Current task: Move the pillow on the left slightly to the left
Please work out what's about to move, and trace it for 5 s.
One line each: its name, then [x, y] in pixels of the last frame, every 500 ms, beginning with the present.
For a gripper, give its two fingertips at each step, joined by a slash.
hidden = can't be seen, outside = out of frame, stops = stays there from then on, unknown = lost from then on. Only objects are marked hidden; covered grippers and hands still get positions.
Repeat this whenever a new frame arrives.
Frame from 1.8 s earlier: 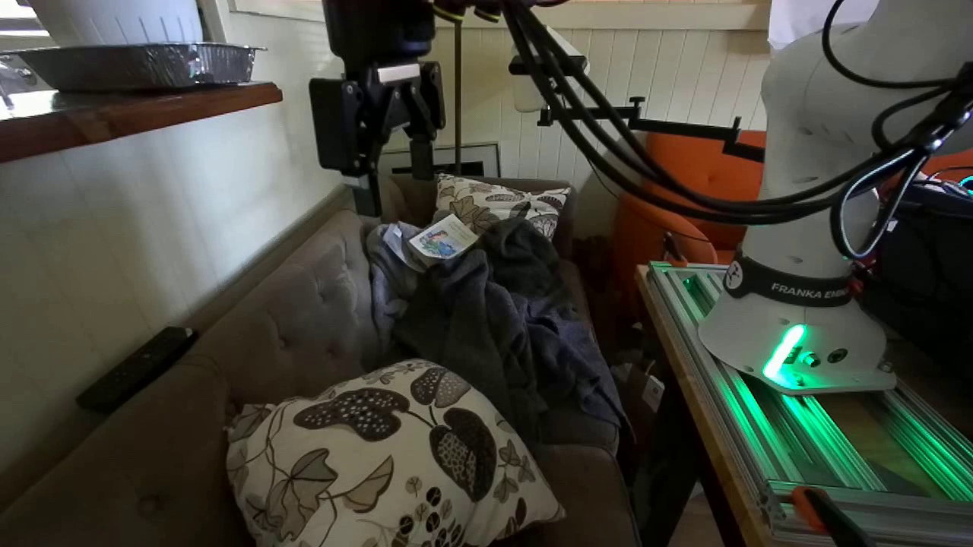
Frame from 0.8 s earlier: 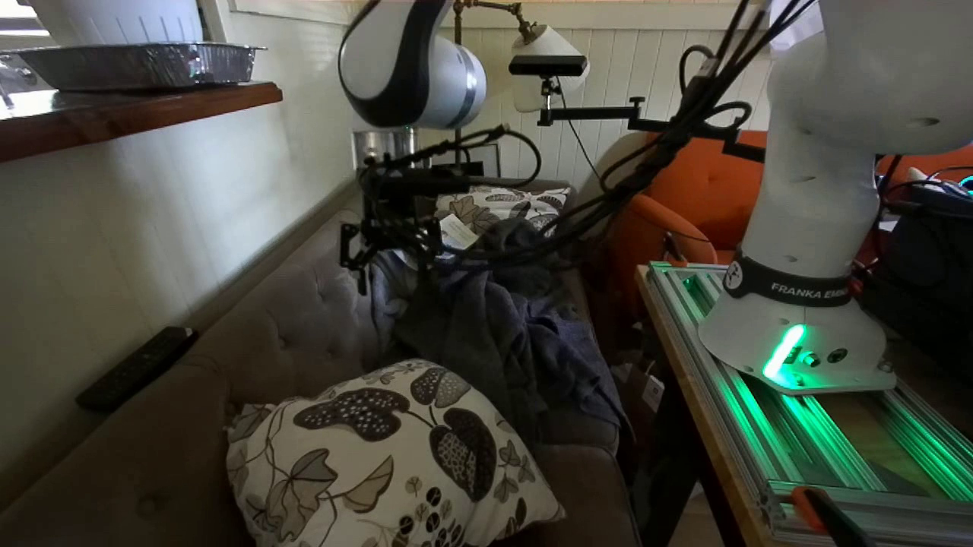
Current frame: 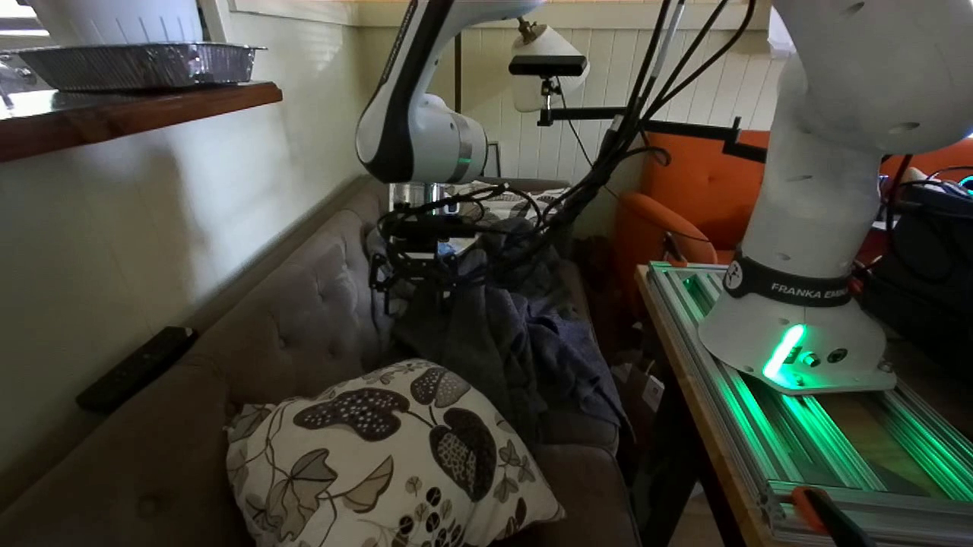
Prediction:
white pillow with brown leaf pattern: [389, 465] [389, 465] [389, 465] [388, 464] [386, 463] [385, 462] [376, 461] [365, 461] [338, 468] [347, 476] [326, 499]
gripper: [438, 310]/[390, 312] [447, 326]/[405, 326] [460, 363]/[418, 366] [430, 380]/[391, 373] [432, 389]/[407, 386] [420, 375]/[412, 374] [424, 354]/[417, 353] [420, 343]/[411, 343] [418, 341]/[408, 341] [424, 346]/[415, 346] [300, 429]/[286, 432]

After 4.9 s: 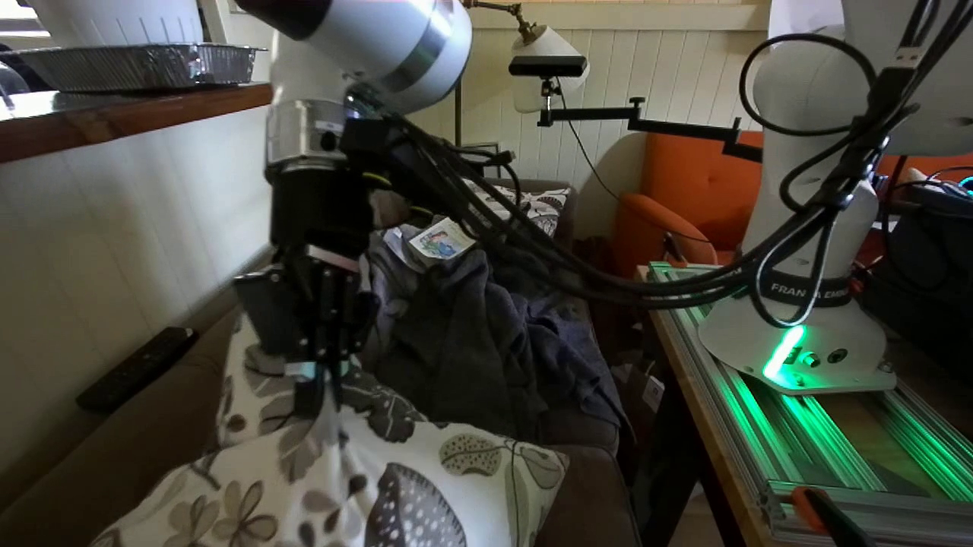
white pillow with brown leaf pattern: [327, 504] [323, 466] [321, 463] [321, 462] [321, 462] [321, 462] [321, 462] [321, 462] [321, 462] [321, 462] [311, 474]
gripper: [329, 412]/[317, 414] outside [99, 375]/[79, 379] [225, 305]/[214, 307] [225, 307]/[213, 310] [271, 256]/[259, 257] [360, 252]/[325, 254] [396, 296]/[350, 301] [394, 343]/[373, 344] [381, 384]/[381, 384] [378, 418]/[378, 418]

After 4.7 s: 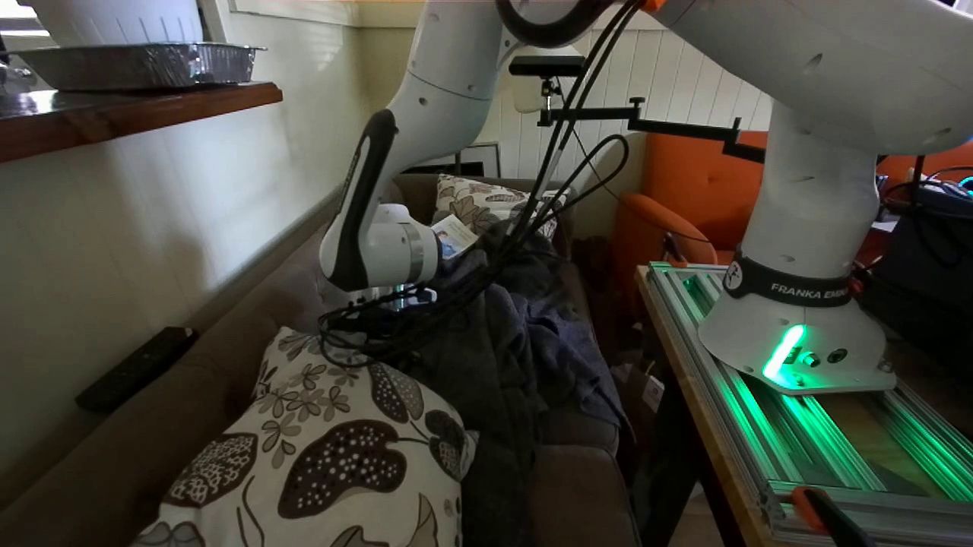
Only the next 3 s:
white pillow with brown leaf pattern: [321, 462] [302, 485] [297, 496] [308, 485] [319, 473] stops
gripper: [391, 398]/[391, 398] [364, 438]/[363, 438] [351, 461]/[351, 461] [349, 385]/[348, 385] [349, 305]/[348, 305] [402, 257]/[376, 258] [471, 182]/[428, 186]

